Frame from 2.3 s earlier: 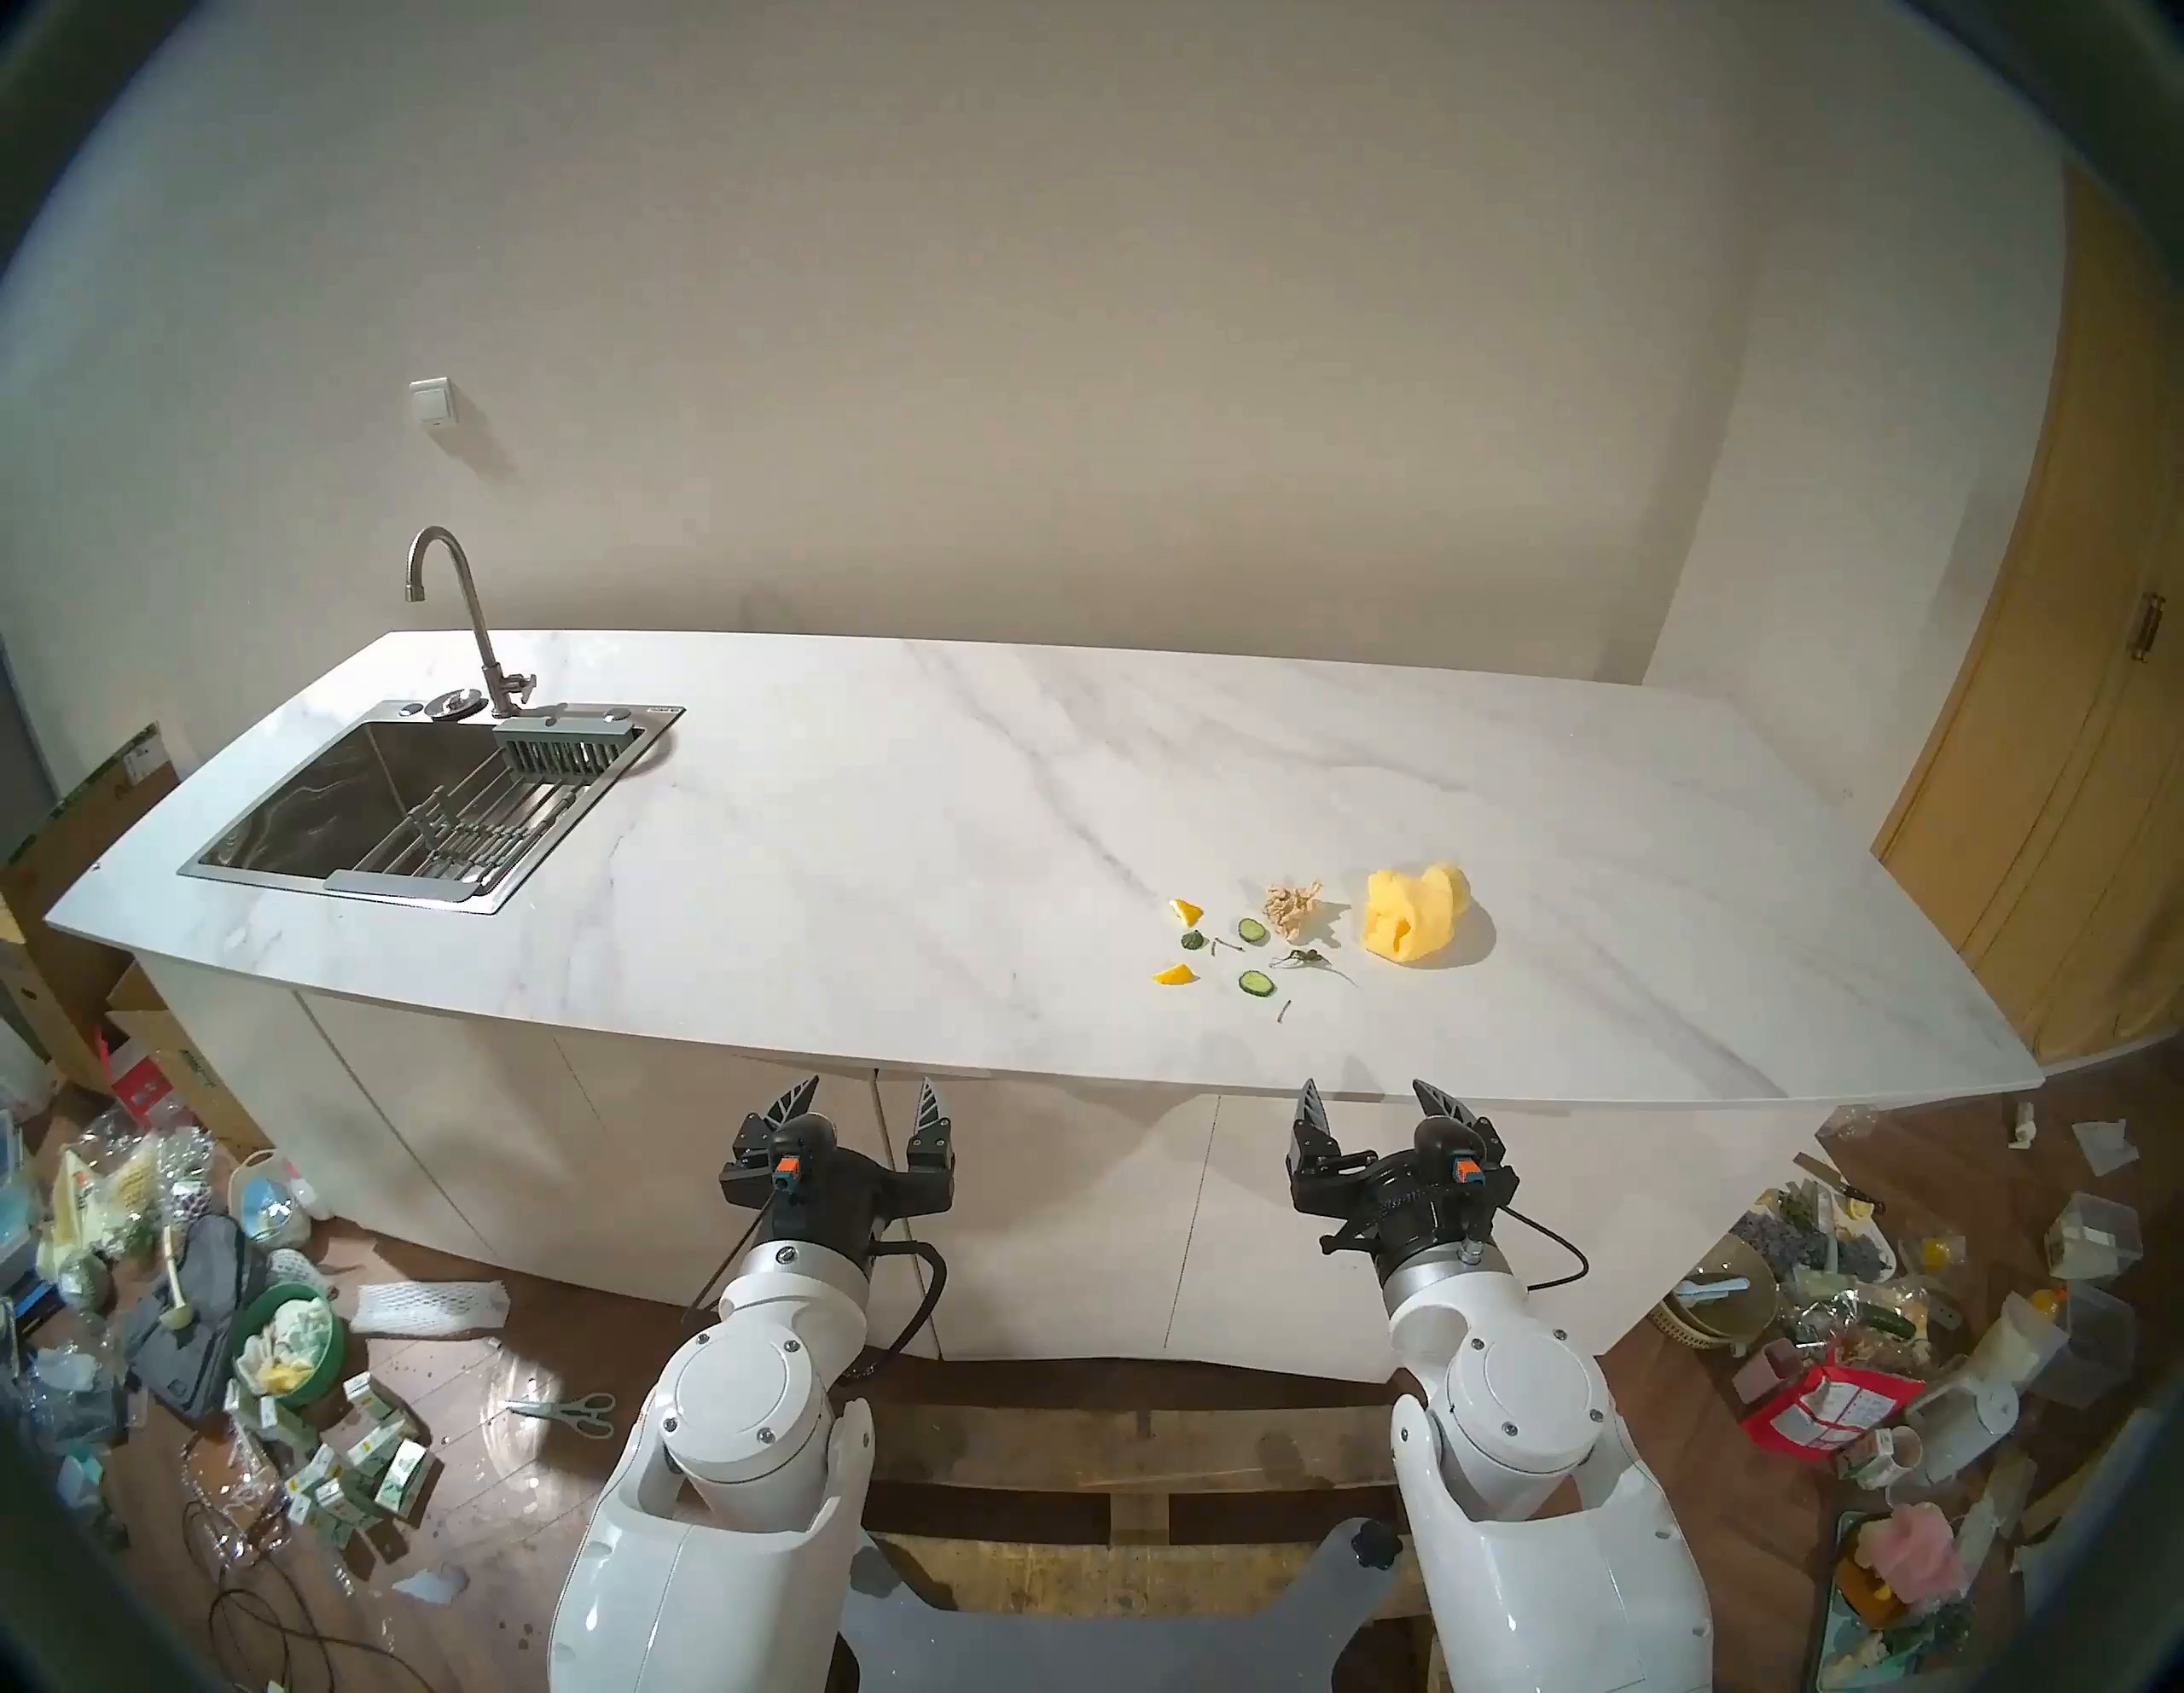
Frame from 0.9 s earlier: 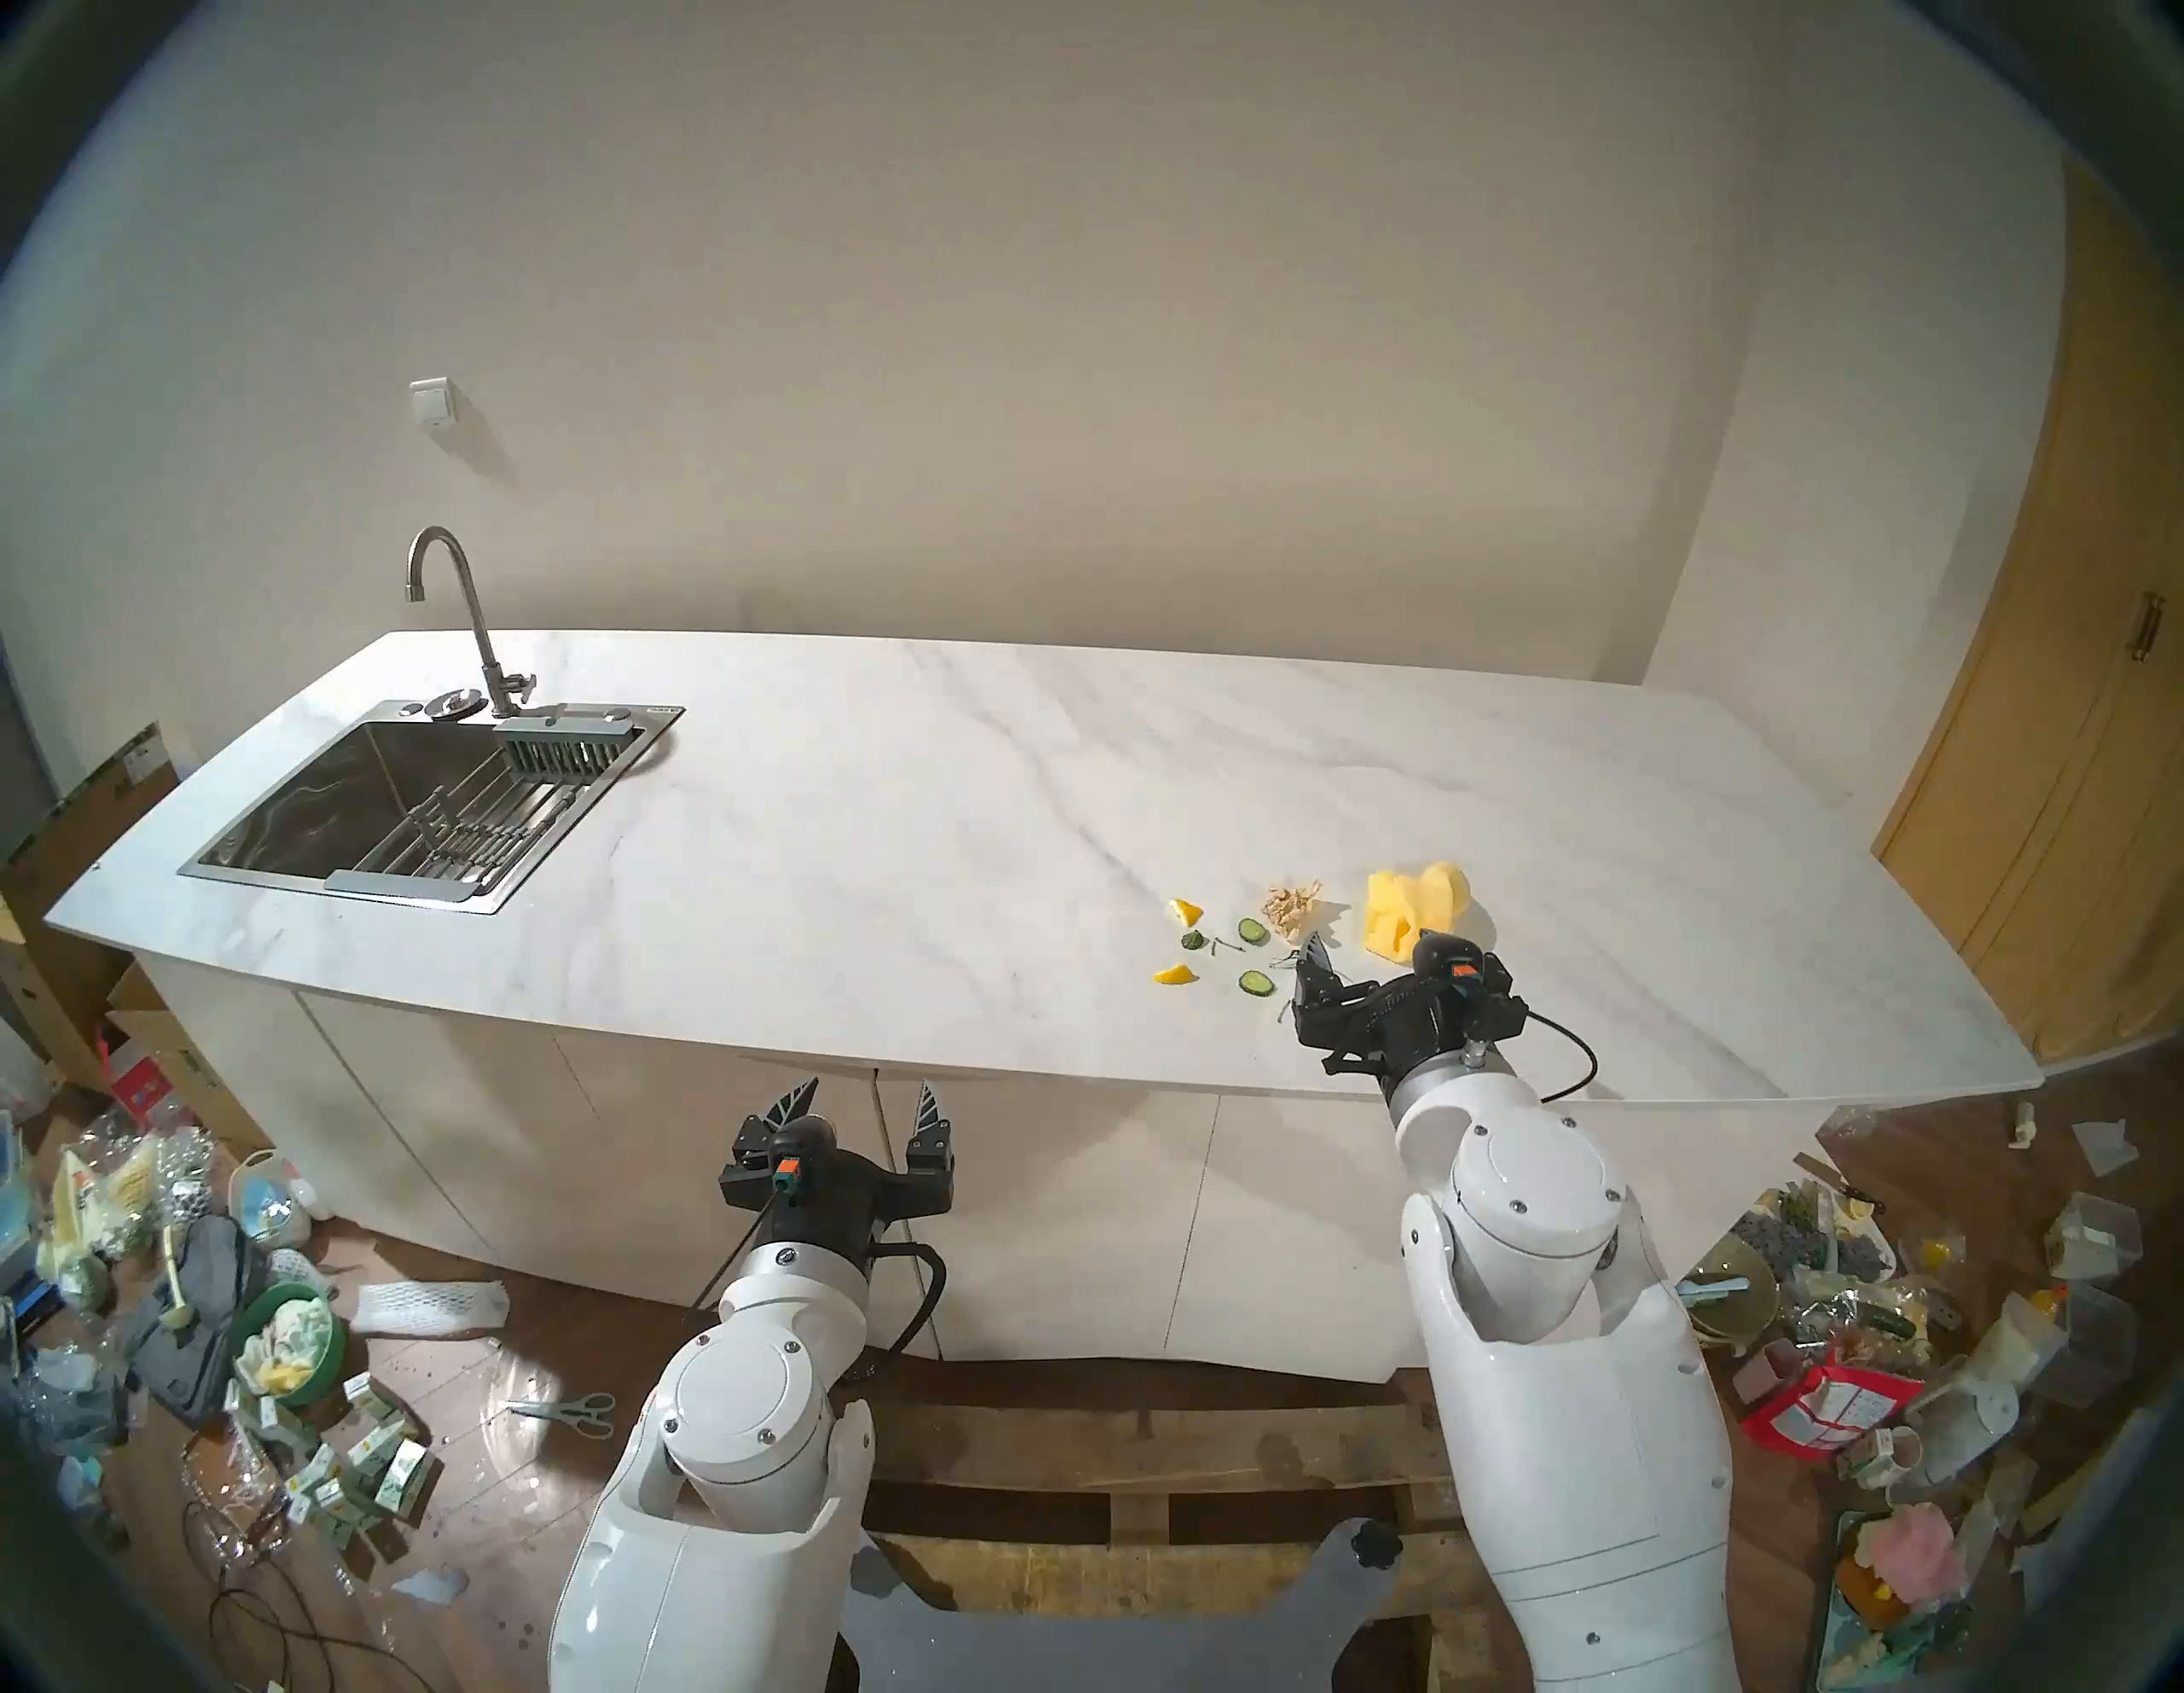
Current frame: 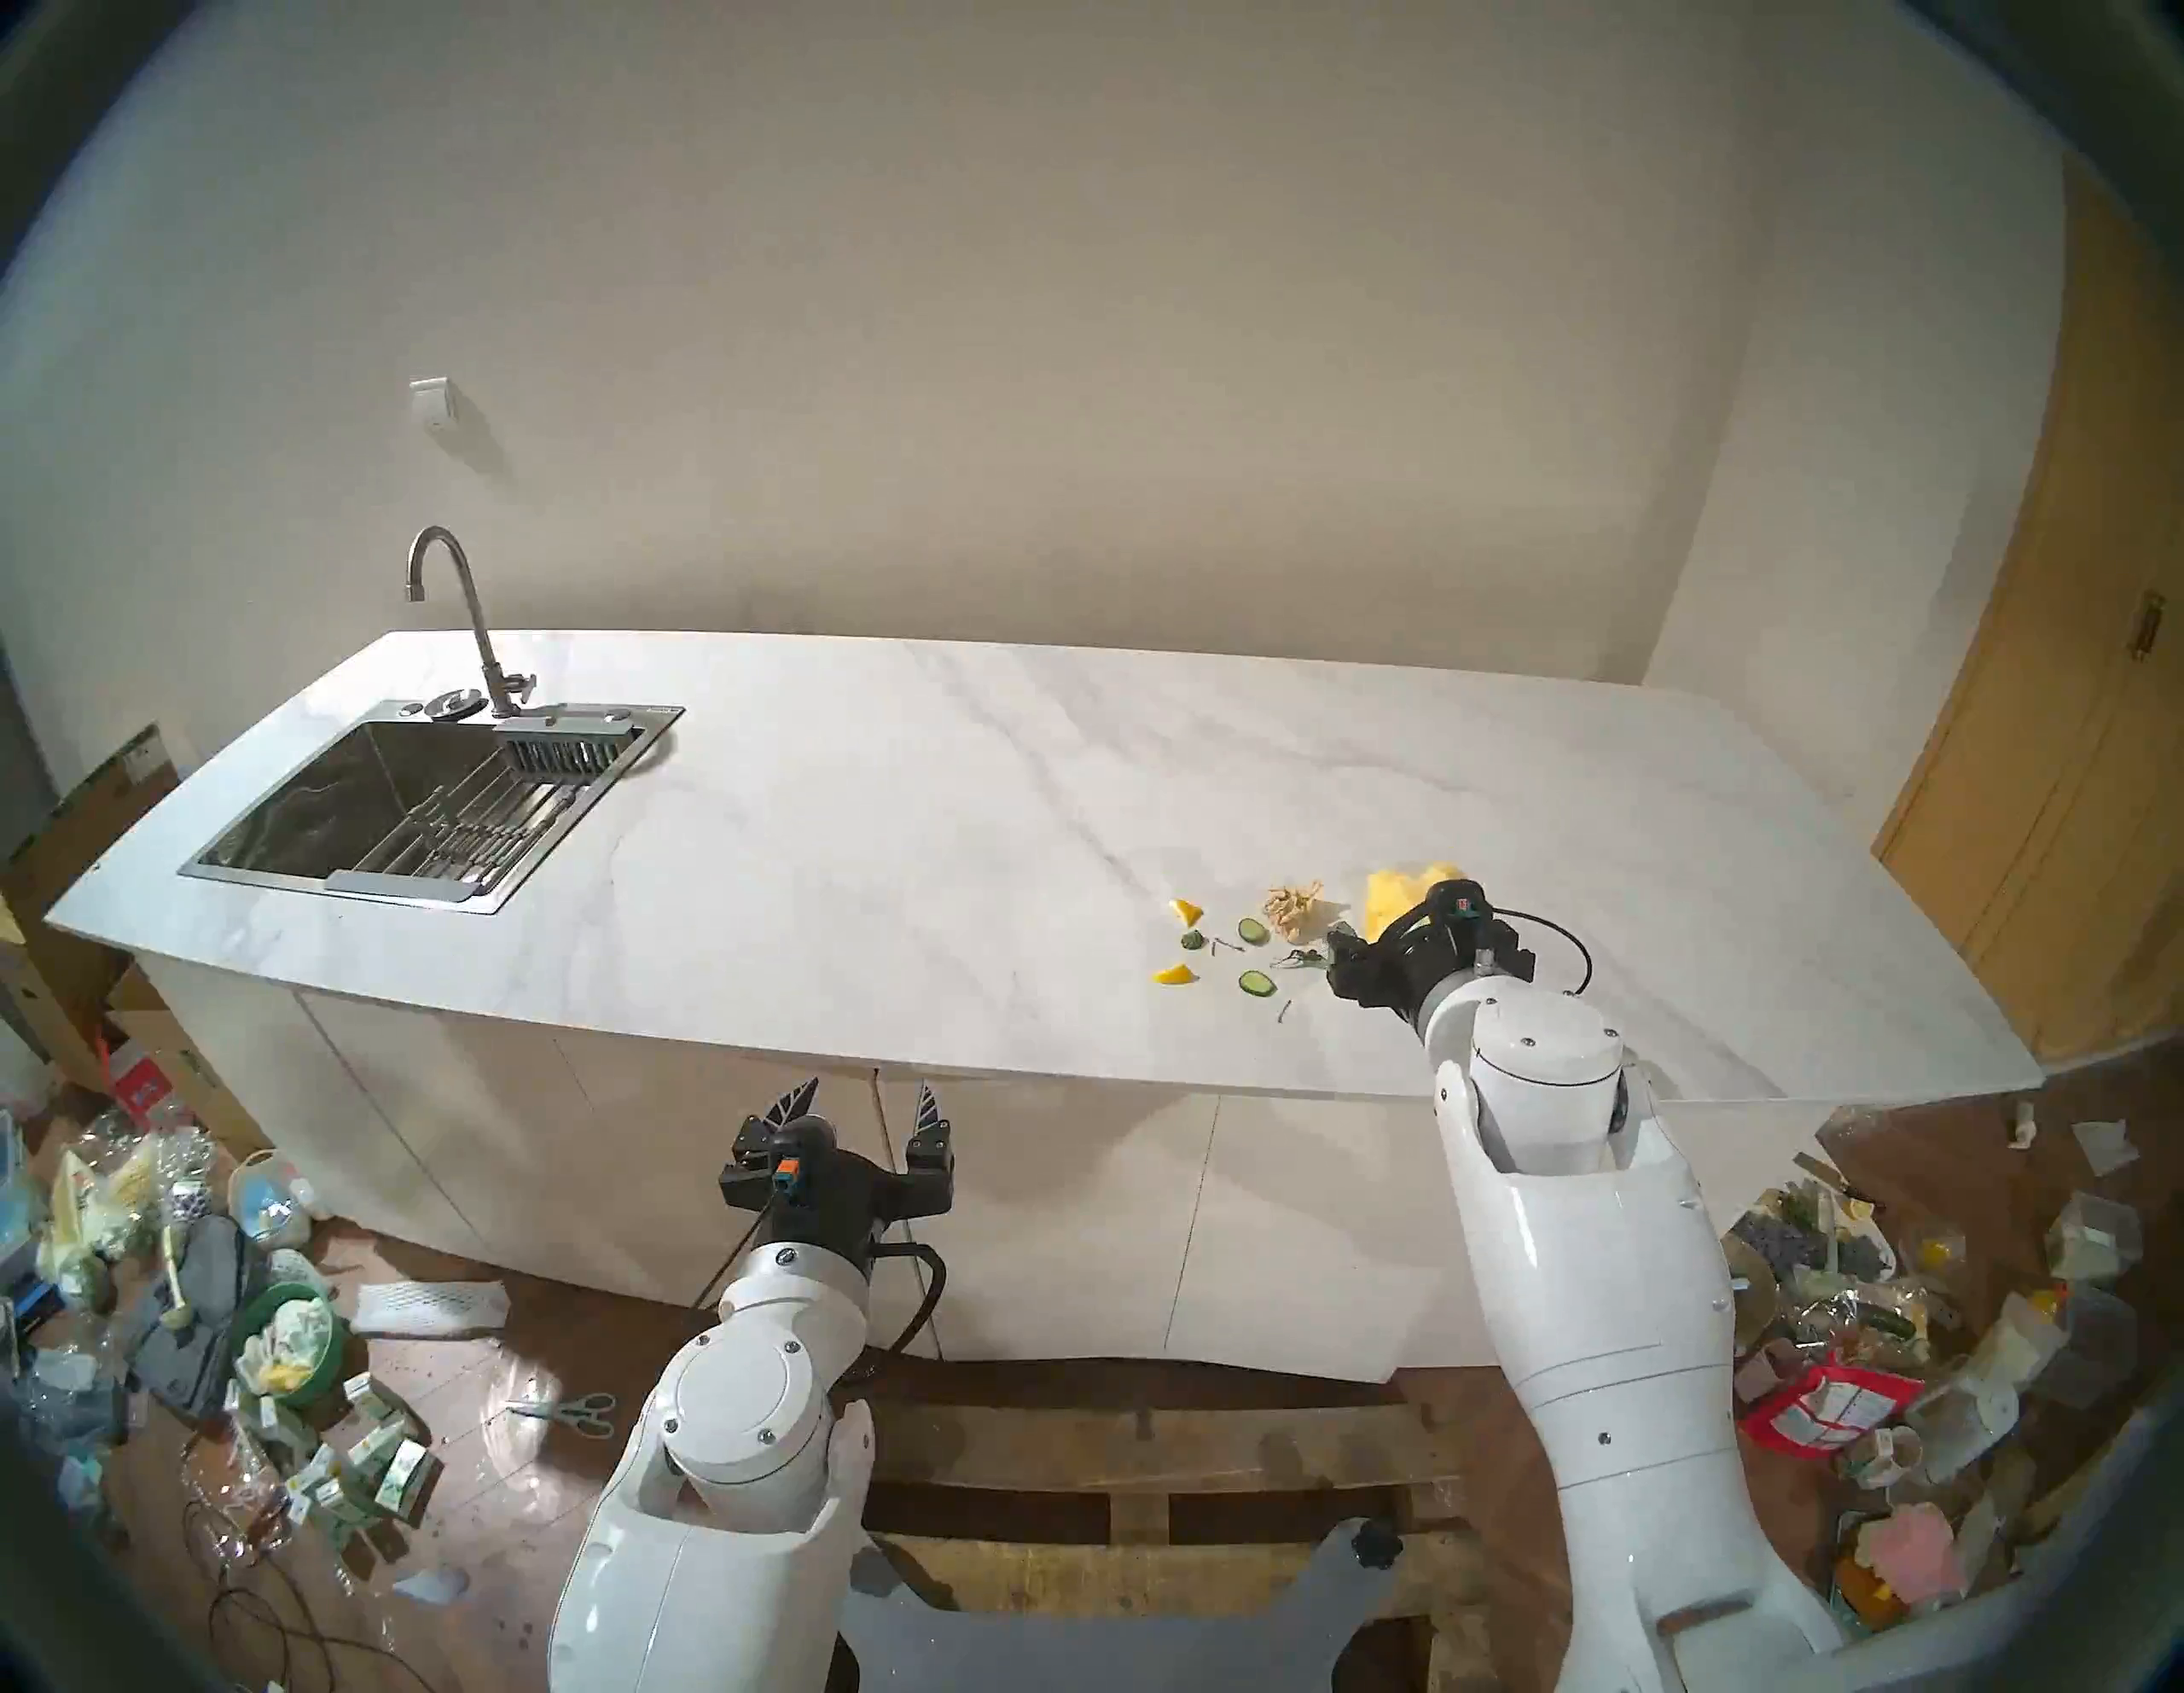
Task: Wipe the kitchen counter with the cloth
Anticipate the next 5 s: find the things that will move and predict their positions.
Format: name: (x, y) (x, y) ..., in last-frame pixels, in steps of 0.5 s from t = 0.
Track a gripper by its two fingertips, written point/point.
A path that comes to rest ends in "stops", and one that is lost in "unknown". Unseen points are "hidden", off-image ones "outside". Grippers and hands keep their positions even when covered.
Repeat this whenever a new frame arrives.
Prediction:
yellow cloth: (1413, 911) (1413, 911) (1413, 911) (1411, 910) (1403, 910) (1385, 915) (1383, 928) (1403, 952) (1353, 982) (1259, 969) (1143, 966)
beige clump of food scraps: (1293, 908) (1293, 908) (1293, 908) (1293, 908) (1293, 908) (1293, 908) (1293, 908) (1293, 908) (1293, 908) (1269, 900) (1205, 903)
yellow peel piece: (1174, 976) (1174, 976) (1174, 976) (1174, 976) (1174, 976) (1174, 976) (1174, 976) (1174, 976) (1174, 976) (1155, 976) (1085, 979)
cucumber slice: (1256, 983) (1256, 983) (1256, 983) (1256, 983) (1256, 983) (1256, 983) (1256, 983) (1256, 983) (1256, 983) (1201, 972) (1097, 964)
robot's right gripper: (1436, 926)/(1346, 932) (1454, 916)/(1367, 923) (1456, 915)/(1372, 925) (1450, 925)/(1368, 935) (1445, 921)/(1366, 933) (1398, 928)/(1395, 929) (1392, 933)/(1389, 934) (1424, 958)/(1421, 960) (1363, 1017)/(1360, 1019) (1263, 998)/(1261, 1000) (1144, 994)/(1141, 996)

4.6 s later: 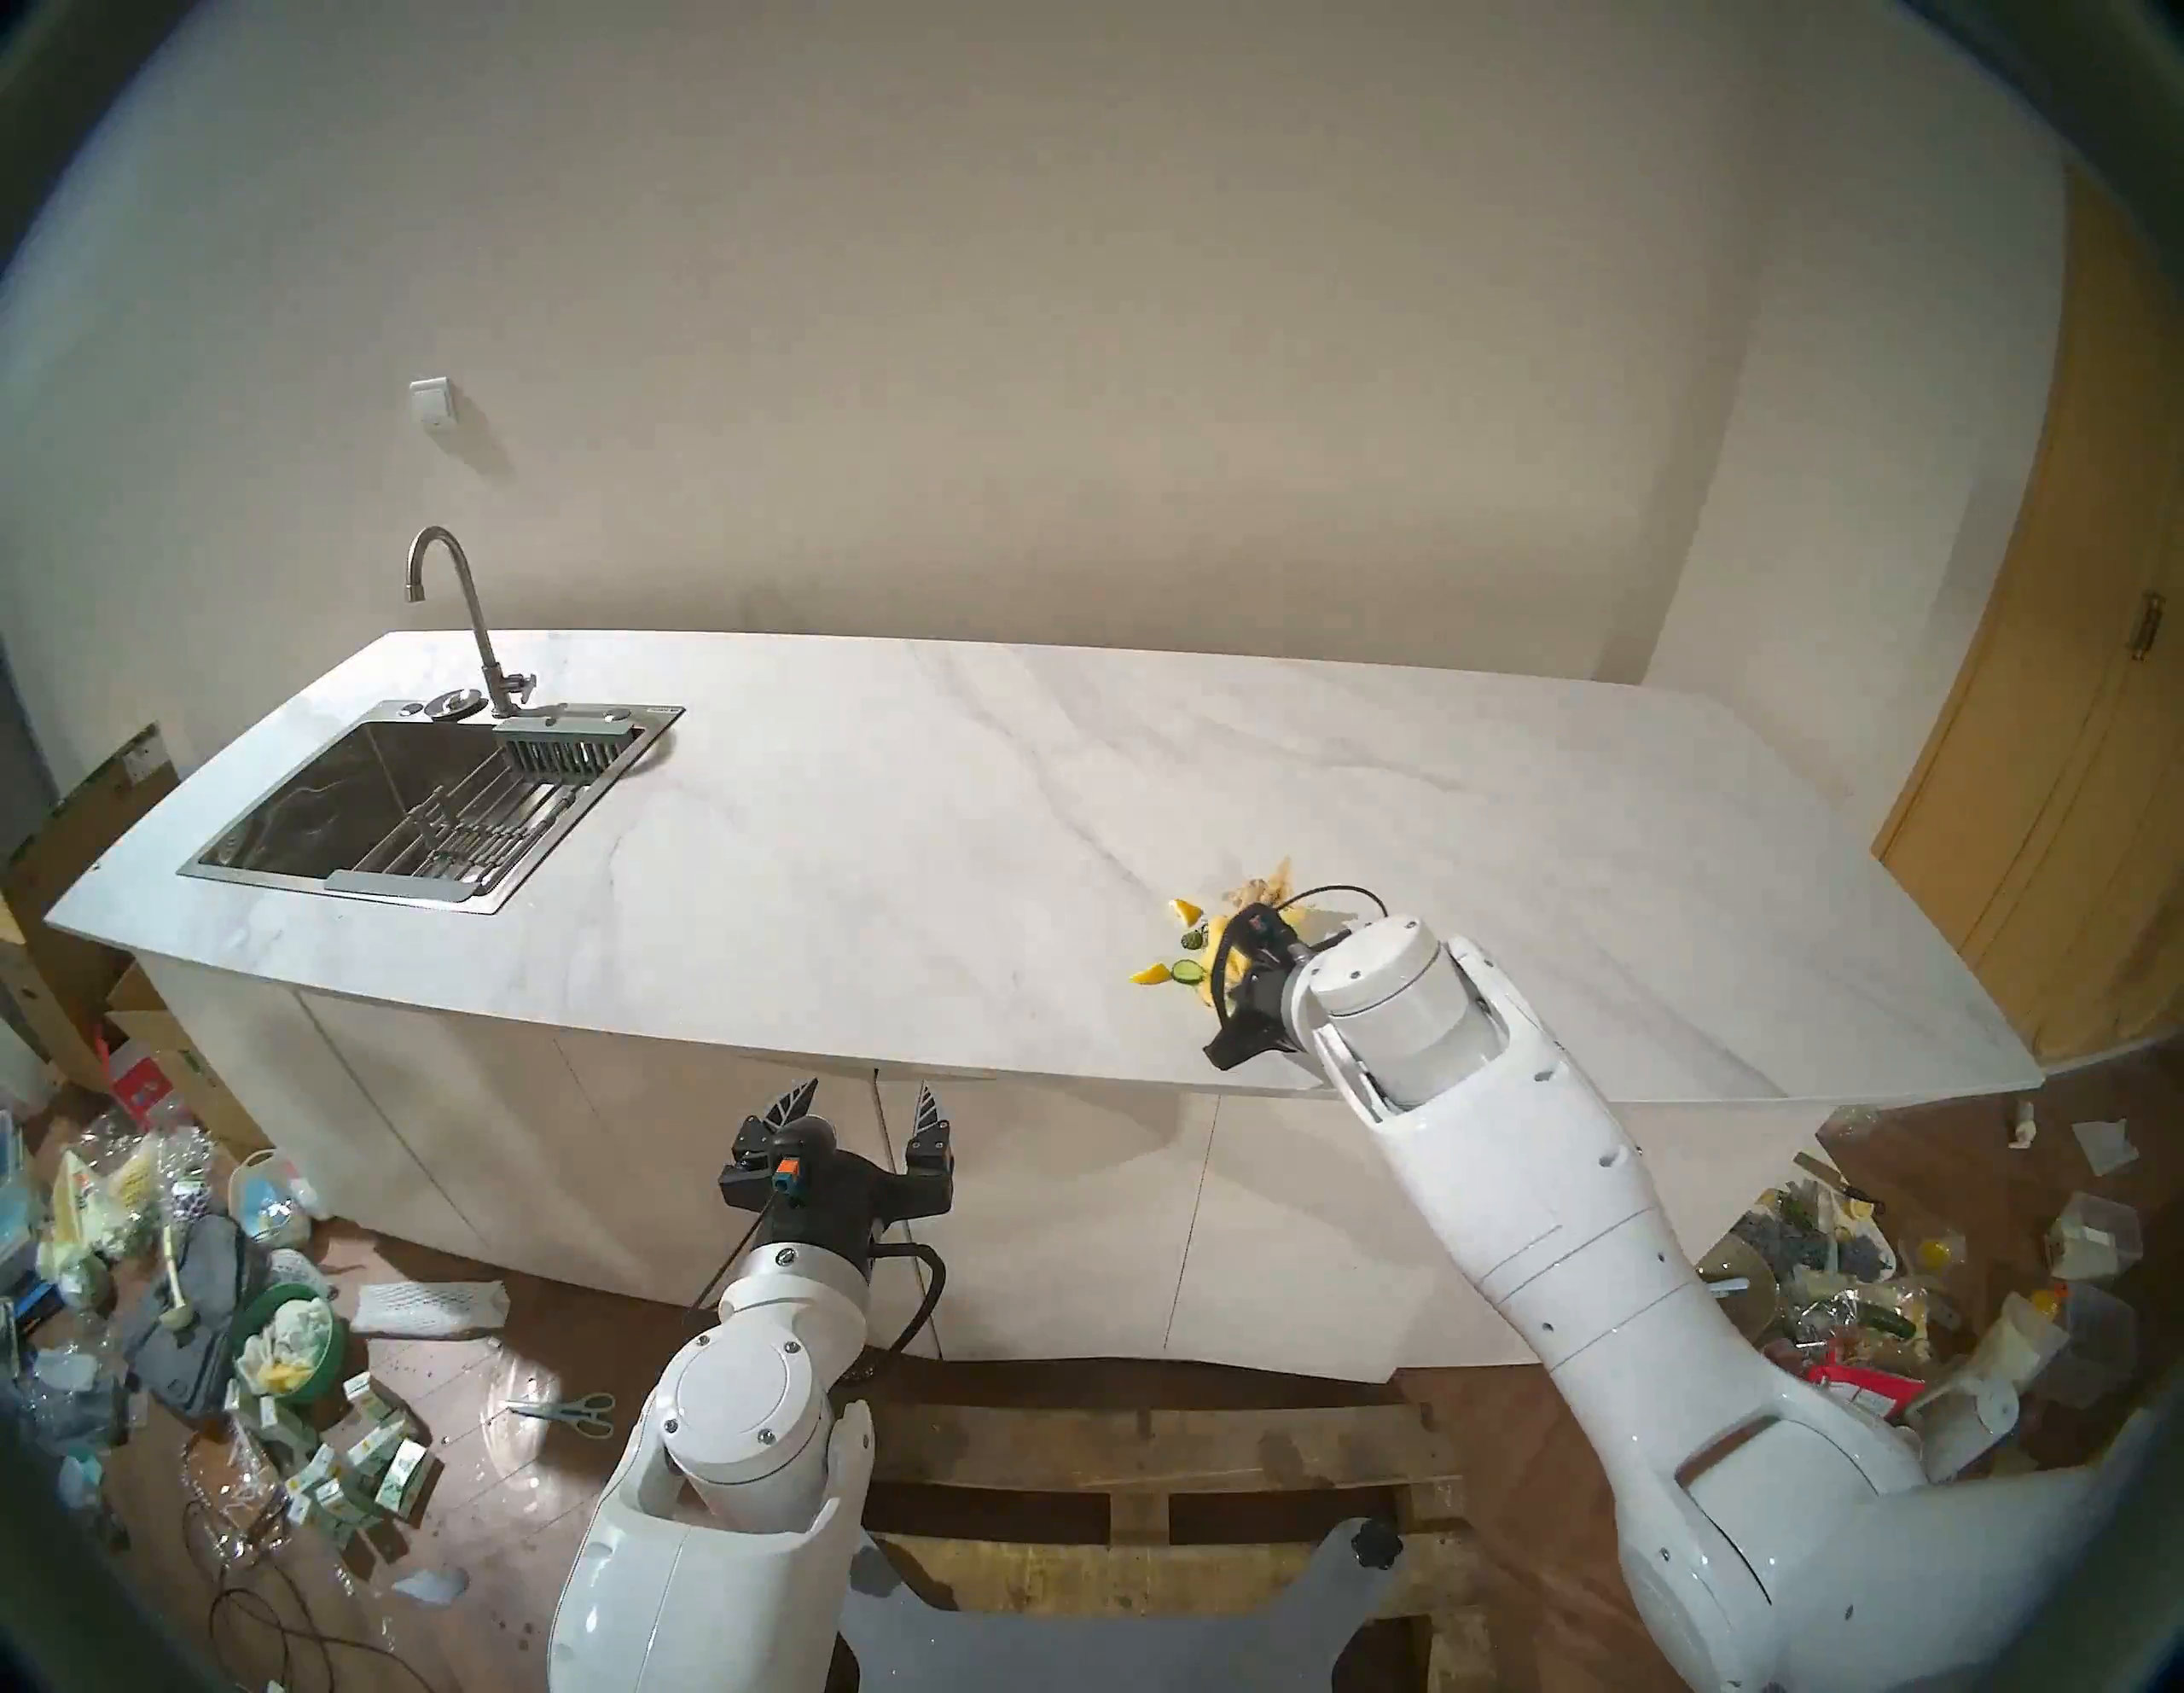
yellow cloth: (1239, 966) (1119, 966) (1100, 928) (1095, 899) (1112, 884) (1130, 869) (1174, 821) (1207, 851) (1206, 902) (1130, 935) (1041, 962)
beige clump of food scraps: (1263, 898) (1191, 905) hidden hidden hidden hidden (1157, 877) stops
yellow peel piece: (1150, 976) (1068, 980) (1053, 982) (1044, 983) (1044, 983) (1044, 983) (1044, 983) (1044, 983) (1044, 983) (1044, 983) (1010, 997)
cucumber slice: (1187, 969) (1075, 962) (1051, 965) (1037, 966) (1037, 966) (1037, 966) (1037, 966) (1037, 966) (1037, 966) (1037, 966) hidden
robot's right gripper: (1244, 995)/(1242, 997) (1124, 995)/(1121, 997) (1090, 977)/(1088, 979) (1108, 893)/(1106, 896) (1143, 855)/(1140, 858) (1159, 890)/(1156, 893) (1195, 824)/(1192, 827) (1243, 825)/(1240, 827) (1229, 927)/(1227, 929) (1132, 961)/(1130, 964) (1056, 981)/(1055, 984)

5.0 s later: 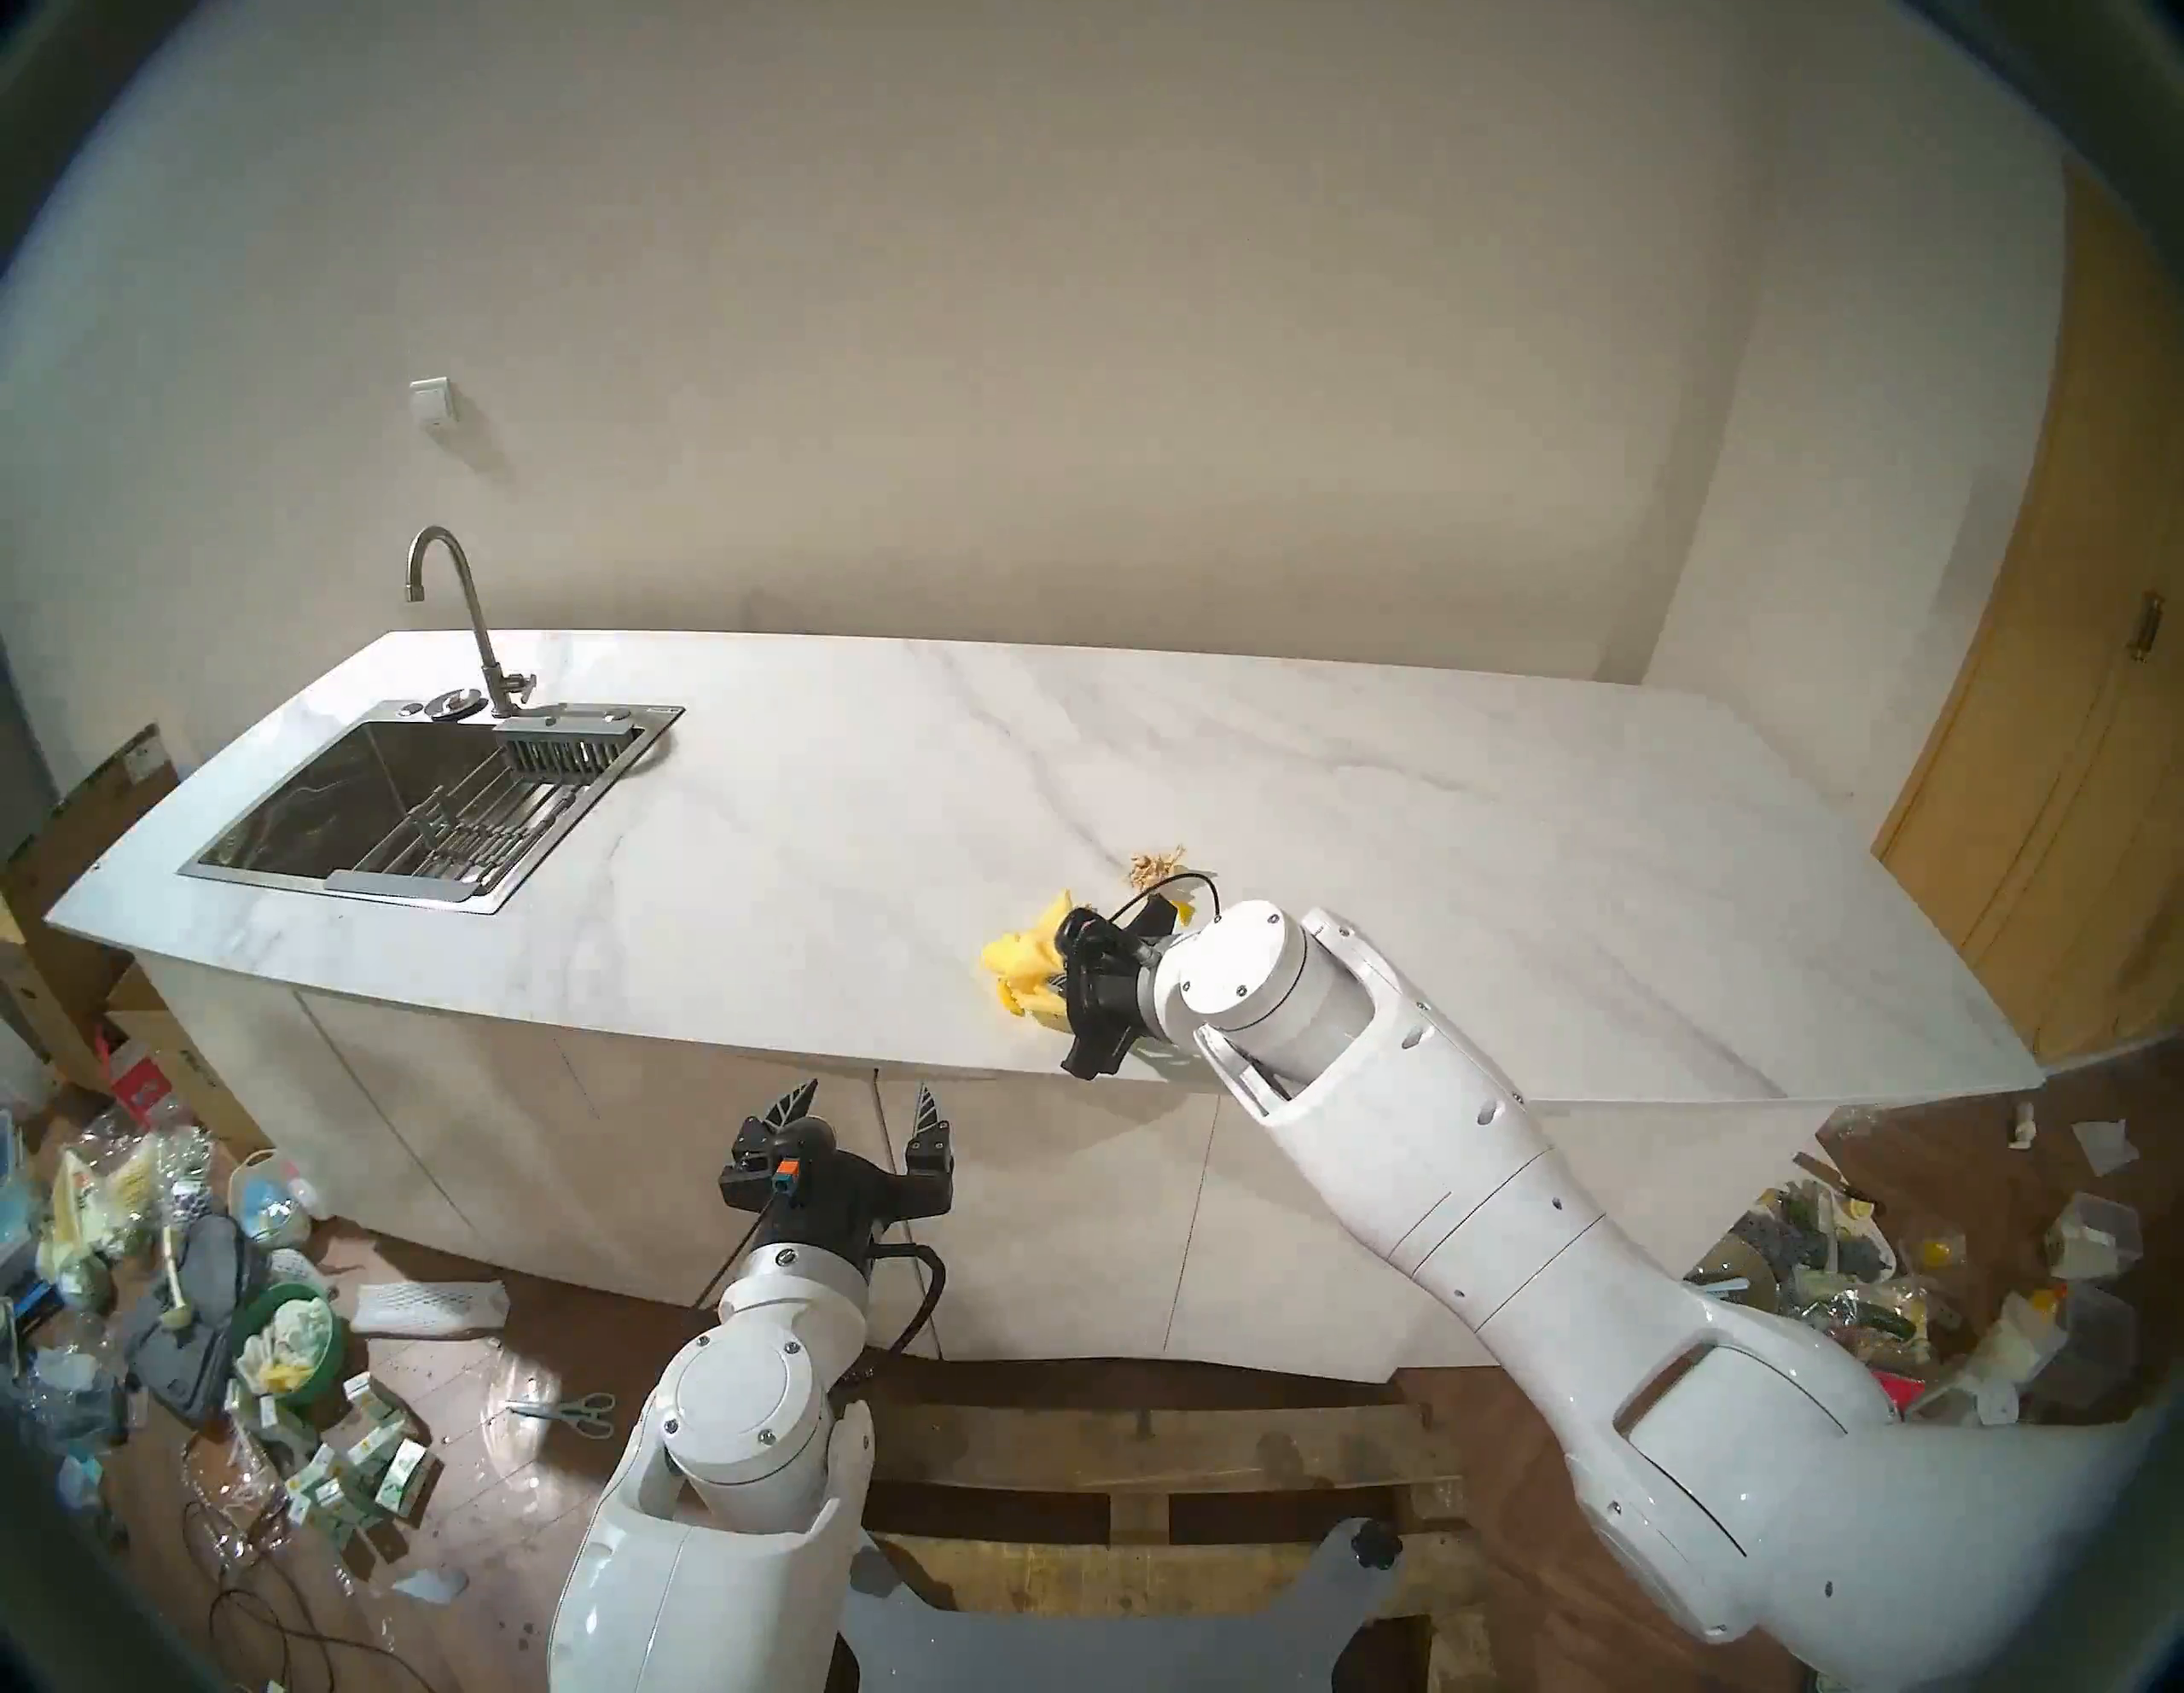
yellow cloth: (1041, 962) (1071, 864) (1099, 799) (1131, 788) (1156, 809) (1156, 855) (1131, 885) (1083, 906) (1052, 896) (1057, 864) (1079, 864)
beige clump of food scraps: (1157, 874) hidden hidden (1157, 877) (1157, 879) (1157, 881) hidden hidden (1048, 935) stops
yellow peel piece: (1181, 908) (1181, 908) (1181, 908) (1181, 908) (1181, 908) (1181, 908) hidden hidden (1071, 973) stops
cucumber slice: hidden hidden (1109, 946) (1109, 946) (1109, 946) (1109, 946) (1098, 955) (1071, 979) (1054, 993) stops
robot's right gripper: (1056, 981)/(1055, 984) (1099, 889)/(1097, 892) (1118, 761)/(1116, 764) (1158, 795)/(1156, 798) (1177, 776)/(1175, 779) (1178, 868)/(1176, 871) (1115, 917)/(1114, 920) (1060, 955)/(1060, 958) (1067, 897)/(1066, 900) (1082, 820)/(1080, 823) (1104, 855)/(1103, 859)

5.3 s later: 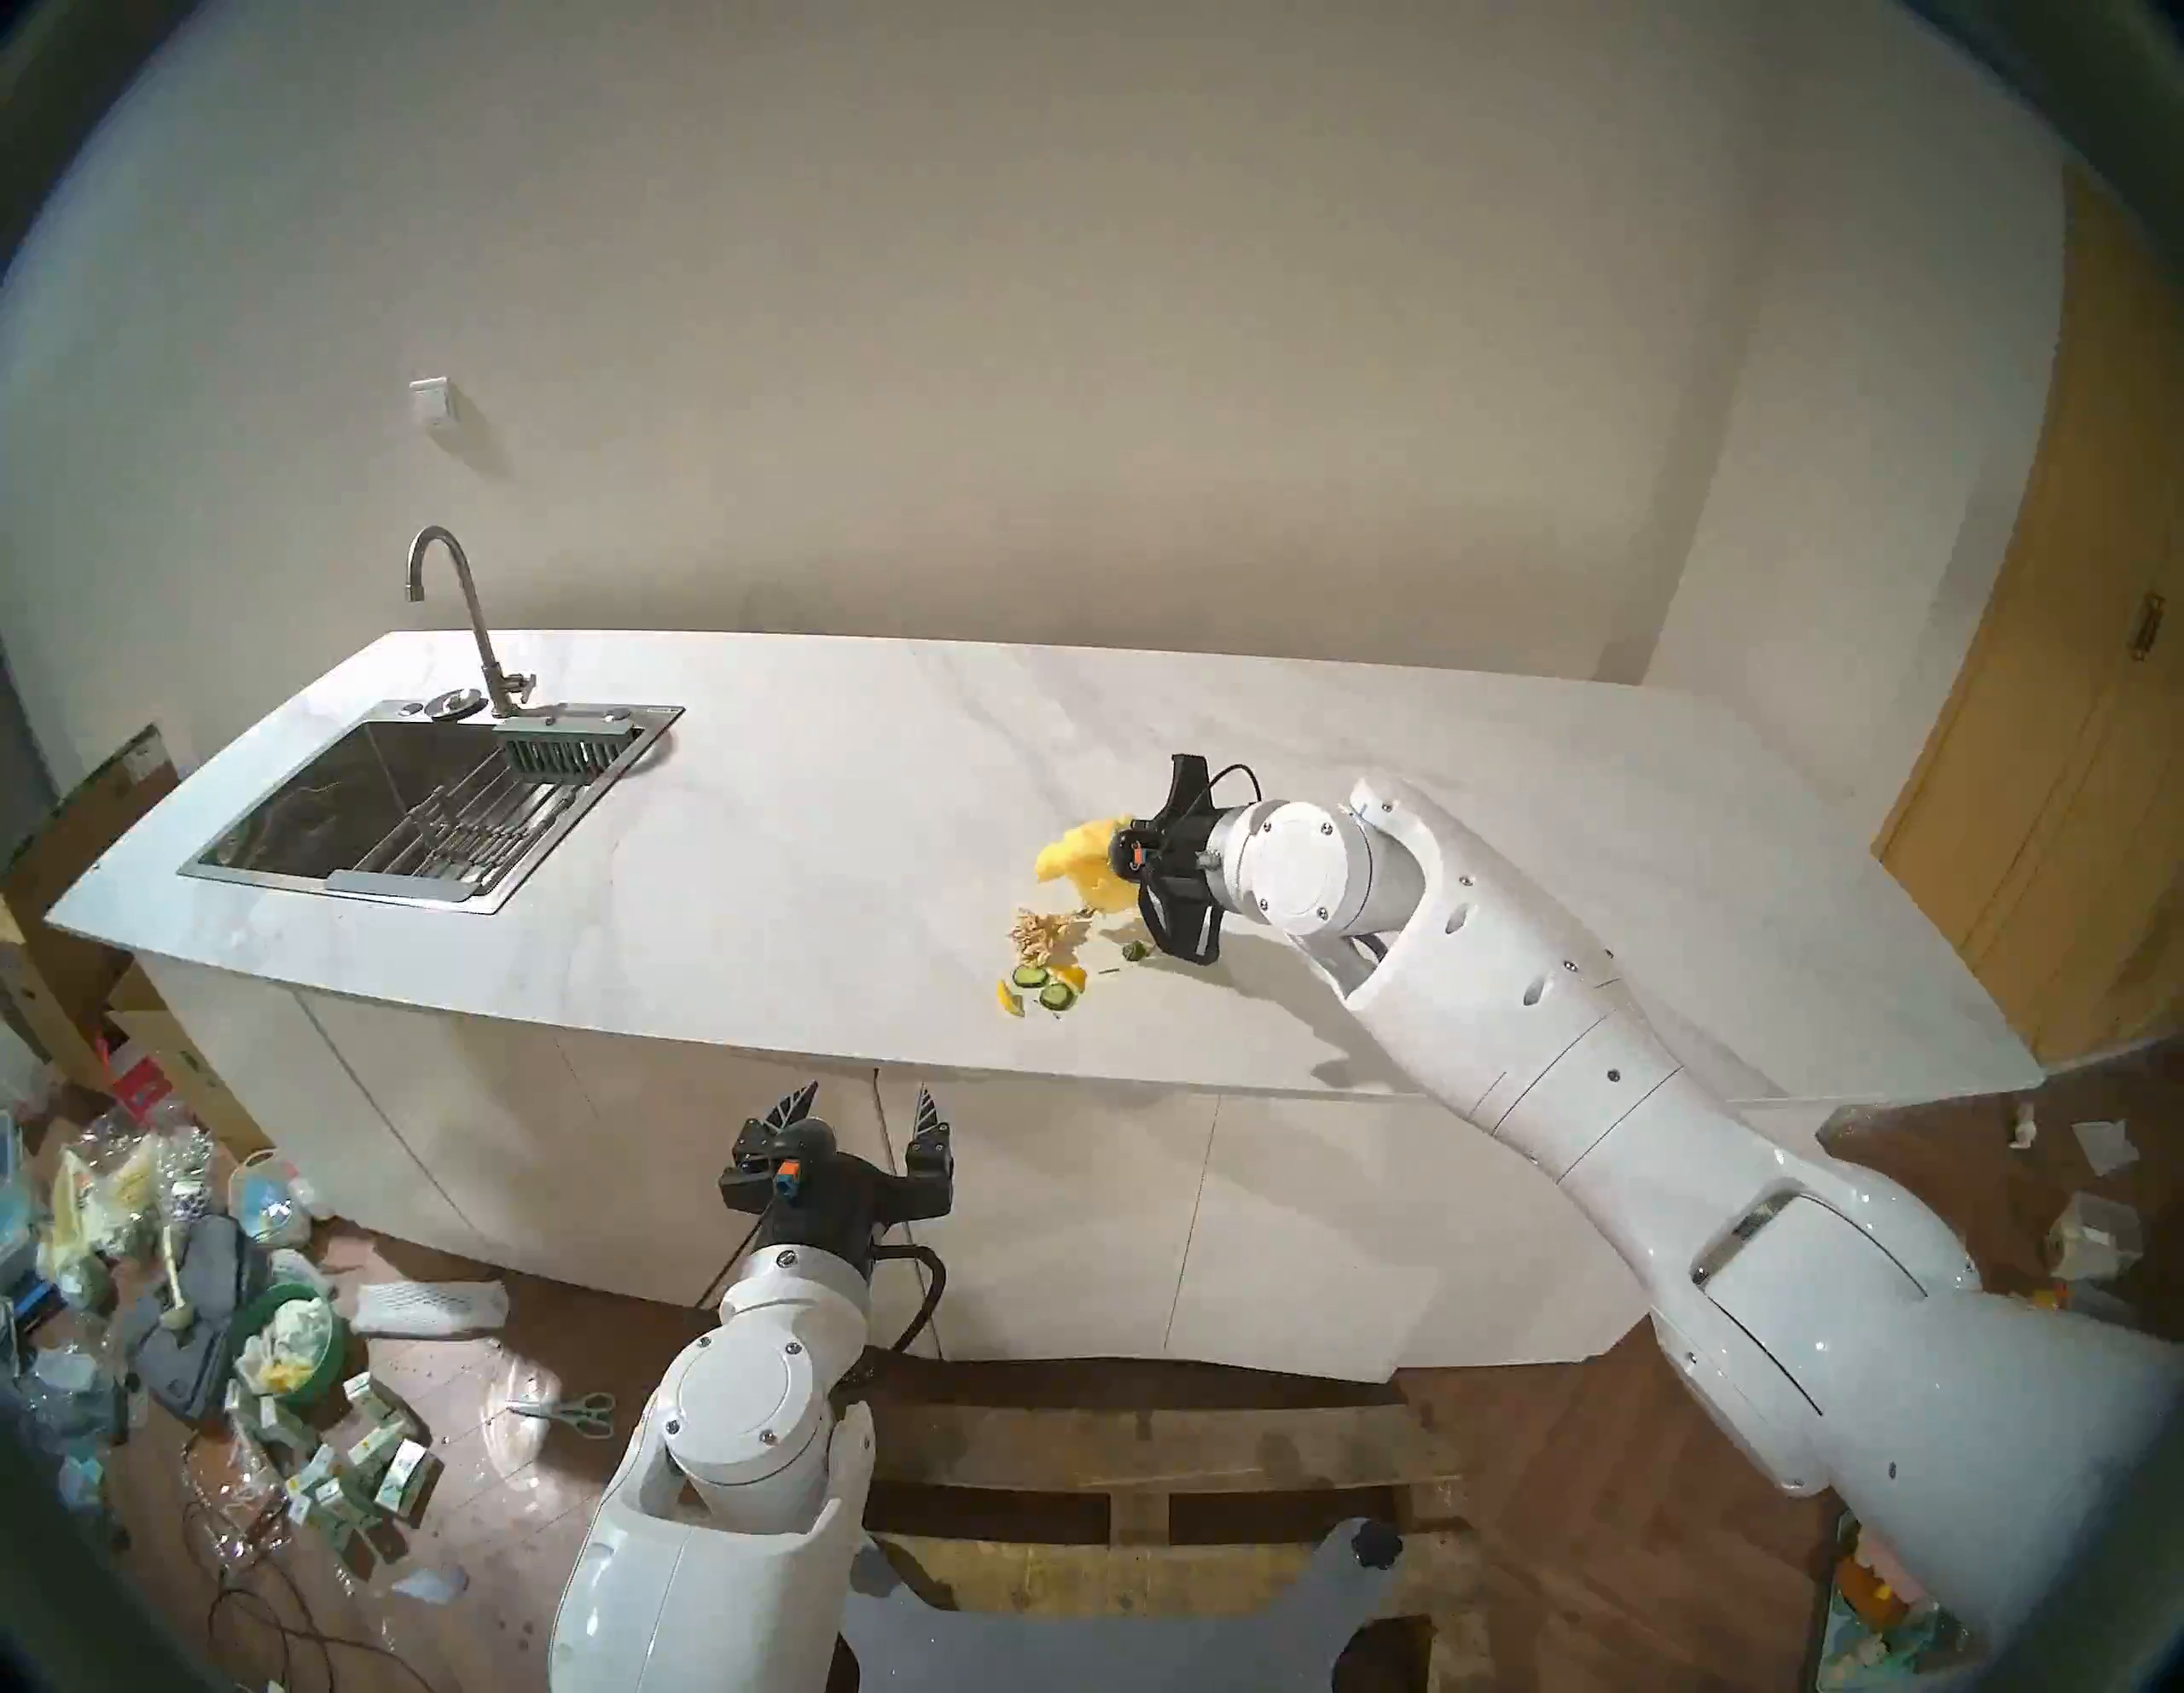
yellow cloth: (1092, 864) (1169, 846) (1237, 931) (1205, 963) (1131, 954) (1074, 940) (1073, 927) (1053, 909) (1065, 894) (1074, 876) (1081, 875)
beige clump of food scraps: (1048, 935) (1048, 935) (1048, 935) (1046, 934) (1042, 932) (1001, 940) stops
green leaf scrap: (1136, 949) (1136, 949) (1136, 949) (1136, 949) hidden hidden hidden hidden (1078, 954) stops
robot's right gripper: (1115, 843)/(1114, 846) (1187, 822)/(1186, 826) (1275, 946)/(1275, 950) (1205, 1010)/(1204, 1013) (1135, 980)/(1134, 983) (1072, 962)/(1071, 966) (1102, 929)/(1101, 933) (1069, 911)/(1068, 915) (1092, 867)/(1091, 870) (1097, 887)/(1097, 890) (1103, 880)/(1102, 884)

